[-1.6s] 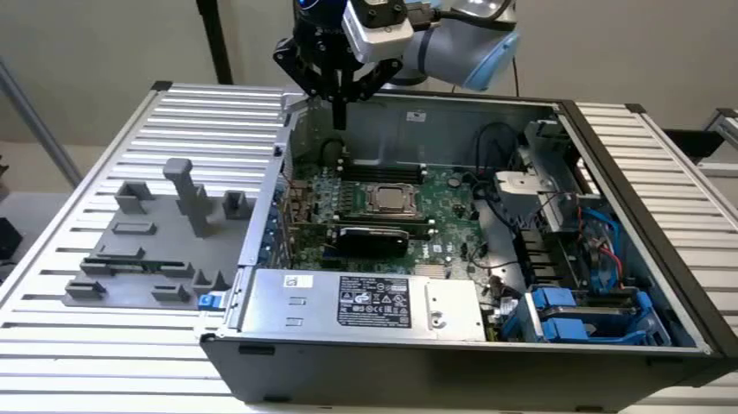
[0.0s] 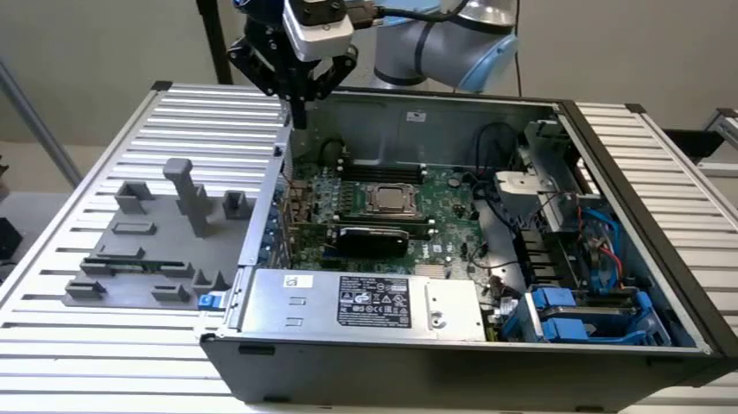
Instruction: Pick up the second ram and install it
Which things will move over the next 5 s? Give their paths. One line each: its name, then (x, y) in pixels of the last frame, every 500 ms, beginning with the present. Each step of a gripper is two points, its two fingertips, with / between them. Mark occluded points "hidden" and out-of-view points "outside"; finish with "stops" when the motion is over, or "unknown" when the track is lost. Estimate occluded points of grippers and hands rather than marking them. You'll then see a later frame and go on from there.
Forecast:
gripper: (299, 126)/(299, 126) (279, 126)/(279, 126) (259, 127)/(259, 127) (238, 128)/(238, 128) (217, 129)/(217, 129) (195, 132)/(195, 132) (175, 135)/(175, 135) (156, 140)/(156, 140) (141, 146)/(141, 146) (130, 151)/(130, 151) (121, 157)/(121, 157)

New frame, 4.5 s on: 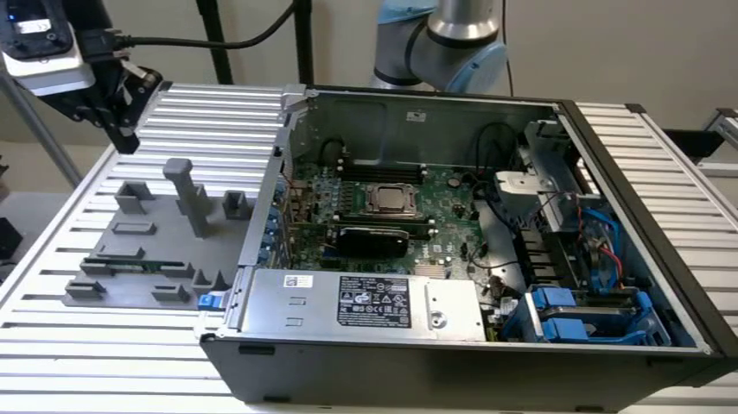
gripper: (130, 151)/(130, 151) (121, 157)/(121, 157) (110, 162)/(110, 162) (101, 166)/(101, 166) (98, 168)/(98, 168) (98, 168)/(98, 168) (98, 168)/(98, 168) (98, 169)/(98, 169) stops

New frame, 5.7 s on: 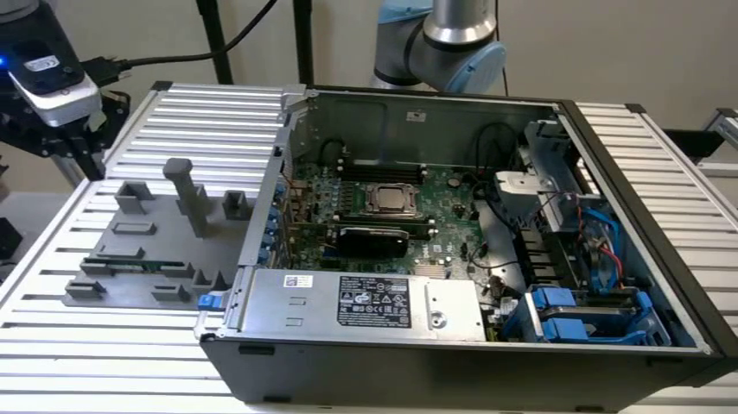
gripper: (100, 177)/(100, 177) (101, 179)/(101, 179) (102, 182)/(102, 182) (103, 184)/(103, 184) (103, 186)/(103, 186) (104, 189)/(104, 189) (105, 191)/(105, 191) (106, 193)/(106, 193) (107, 196)/(107, 196) stops

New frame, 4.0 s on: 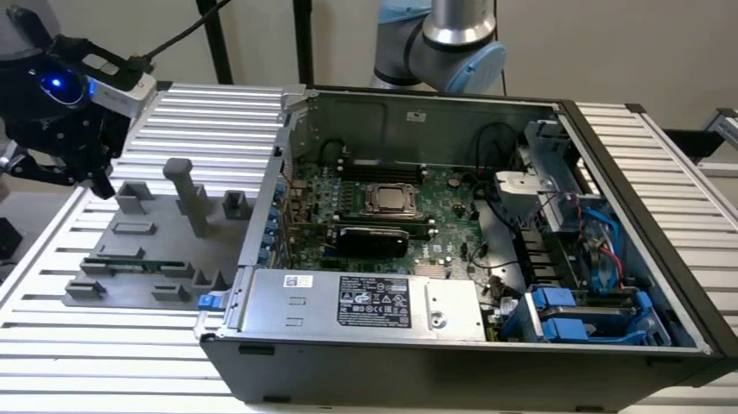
gripper: (107, 196)/(107, 196) (108, 198)/(108, 198) (109, 200)/(109, 200) (110, 202)/(110, 202) (111, 204)/(111, 204) (112, 206)/(112, 206) (113, 210)/(113, 210) (115, 214)/(115, 214) (126, 186)/(94, 237) (128, 191)/(97, 242) (131, 196)/(100, 248)

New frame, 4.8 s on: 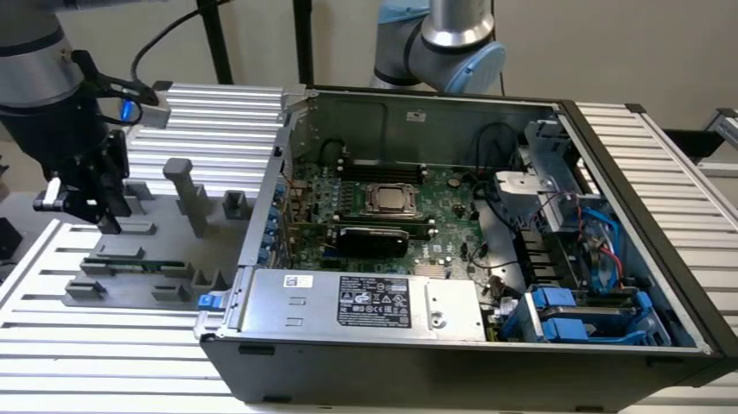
gripper: (130, 194)/(99, 246) (132, 200)/(102, 251) (135, 205)/(106, 257) (137, 210)/(109, 261) (140, 214)/(113, 266) (142, 218)/(116, 270) (144, 223)/(118, 274) (145, 227)/(119, 278) (146, 231)/(122, 281) stops

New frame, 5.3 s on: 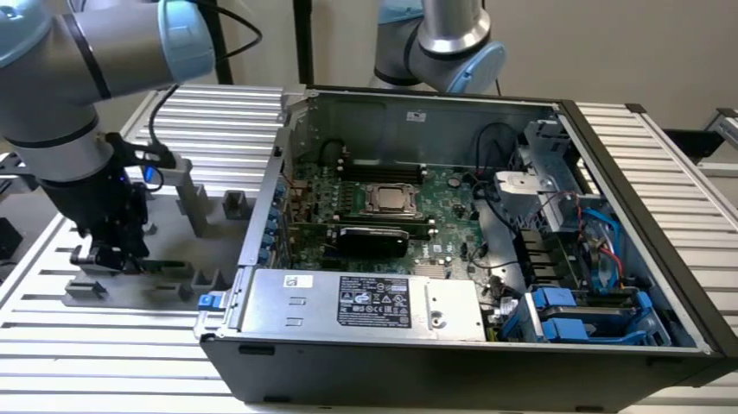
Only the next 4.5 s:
gripper: (147, 235)/(122, 286) (148, 236)/(123, 287) (149, 236)/(123, 287) (149, 236)/(124, 287) (150, 236)/(125, 287) (150, 236)/(126, 287) (143, 265)/(143, 265) stops

